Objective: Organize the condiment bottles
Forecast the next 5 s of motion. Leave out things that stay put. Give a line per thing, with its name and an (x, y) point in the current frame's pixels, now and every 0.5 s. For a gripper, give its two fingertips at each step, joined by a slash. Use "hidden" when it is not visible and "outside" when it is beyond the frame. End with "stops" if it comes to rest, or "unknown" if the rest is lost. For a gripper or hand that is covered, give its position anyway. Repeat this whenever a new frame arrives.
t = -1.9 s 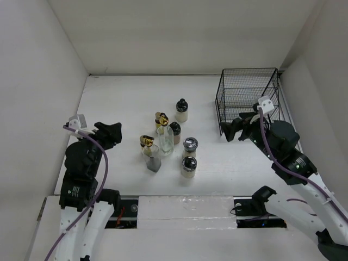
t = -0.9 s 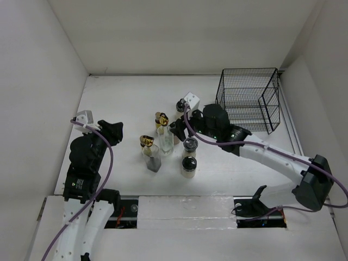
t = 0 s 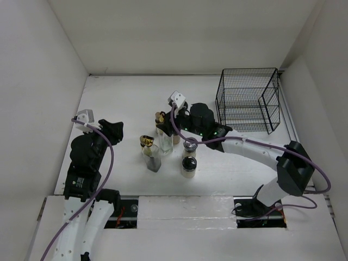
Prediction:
clear glass bottle with gold spout: (165, 136) (169, 135) (187, 105) (237, 64) (241, 58) hidden hidden hidden (234, 84) stops
robot's left gripper: (113, 124)/(121, 122) (113, 124)/(121, 122) (113, 124)/(121, 122) (113, 124)/(121, 122) (113, 124)/(121, 122) (113, 124)/(121, 122) (114, 124)/(122, 122) (112, 124)/(123, 122) (104, 126)/(117, 120) (105, 125)/(109, 123) (104, 127)/(115, 122)
robot's right gripper: (156, 125)/(162, 117) (161, 124)/(165, 119) (173, 94)/(179, 88) (230, 37)/(239, 35) (242, 35)/(250, 35) (243, 58)/(250, 61) (237, 66)/(244, 69) (232, 63)/(245, 68) (233, 52)/(246, 52) (171, 143)/(176, 127) (152, 156)/(156, 139)

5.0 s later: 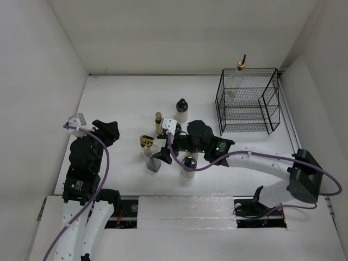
gold-spout bottle with dark contents: (151, 155) (151, 155) (153, 152) (193, 104) (252, 71) (258, 62) (250, 77) (248, 84) stops
robot's right gripper: (151, 155)/(156, 139) (141, 148)/(146, 133) (143, 143)/(145, 136) (175, 87)/(182, 80) (252, 43)/(262, 41) (266, 31)/(275, 30) (251, 56)/(258, 55) (247, 65)/(258, 64) (259, 48)/(261, 48) (182, 118)/(193, 110) (174, 129)/(182, 122)

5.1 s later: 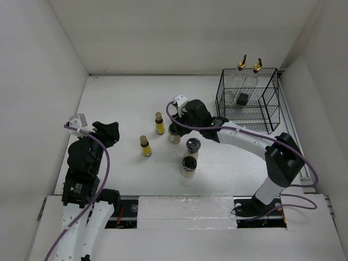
black-capped jar of brown spice: (175, 133) (174, 132) (183, 120) (223, 78) (236, 87) (238, 93) (235, 100) (233, 108) stops
robot's right gripper: (174, 129)/(181, 123) (171, 127)/(176, 123) (175, 117)/(179, 114) (232, 71)/(237, 70) (240, 78)/(245, 77) (242, 84)/(247, 83) (235, 92)/(240, 92) (232, 94)/(243, 94) (190, 99)/(201, 94) (180, 105)/(189, 99) (179, 101)/(182, 99)

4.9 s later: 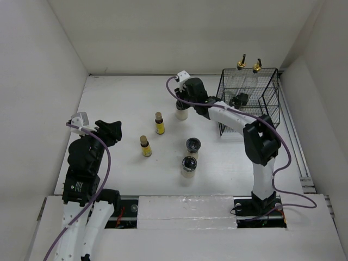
black-capped jar of white powder: (182, 109) (201, 107) (238, 98) (252, 97) (247, 107) stops
silver-lidded shaker jar: (192, 149) (192, 149) (192, 149) (192, 149) (192, 149) (192, 149) (192, 149) (192, 149) (212, 125) (249, 86) (262, 92)
robot's right gripper: (179, 101)/(183, 99) (201, 88)/(206, 86) (258, 79)/(264, 79) (255, 84)/(261, 85) (247, 95)/(253, 96) (223, 93)/(223, 93) (187, 148)/(202, 137) (187, 150)/(200, 141) (189, 133)/(201, 126) (263, 75)/(279, 77) (269, 82)/(283, 85)

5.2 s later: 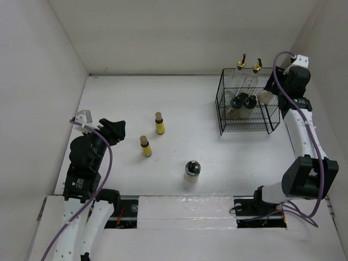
silver-lidded shaker jar: (268, 94) (263, 105) (262, 107) hidden (263, 105) (263, 105) (263, 105) (263, 105) (263, 105) hidden hidden
chrome-lidded shaker jar: (192, 171) (192, 171) (192, 171) (192, 171) (192, 171) (192, 171) (192, 171) (195, 158) (214, 126) (238, 110) (235, 116)
robot's right gripper: (269, 81)/(283, 85) (263, 94)/(275, 97) (265, 82)/(279, 86) (197, 137)/(210, 129) (188, 178)/(198, 163) (183, 171)/(195, 157) (185, 173)/(198, 159) (187, 168)/(197, 159) (220, 109)/(235, 106) (236, 105)/(250, 104) (229, 114)/(242, 112)

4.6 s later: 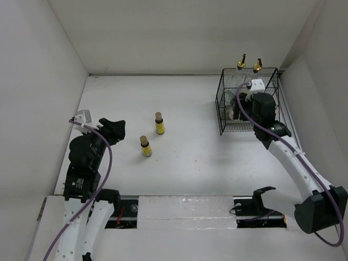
chrome-lidded shaker jar: (237, 111) (235, 117) stops
small yellow-label bottle: (159, 123) (159, 123) (159, 123) (159, 123) (159, 123) (160, 120) (190, 102) (233, 104) (258, 114) (251, 118) (248, 120)
robot's right gripper: (234, 107)/(248, 106) (228, 115)/(241, 114) (228, 110)/(245, 109) (164, 133)/(175, 122) (151, 126)/(161, 115) (155, 114)/(160, 111) (174, 107)/(179, 103) (262, 90)/(270, 91) (261, 97)/(267, 99) (253, 107)/(259, 109) (250, 107)/(260, 109)

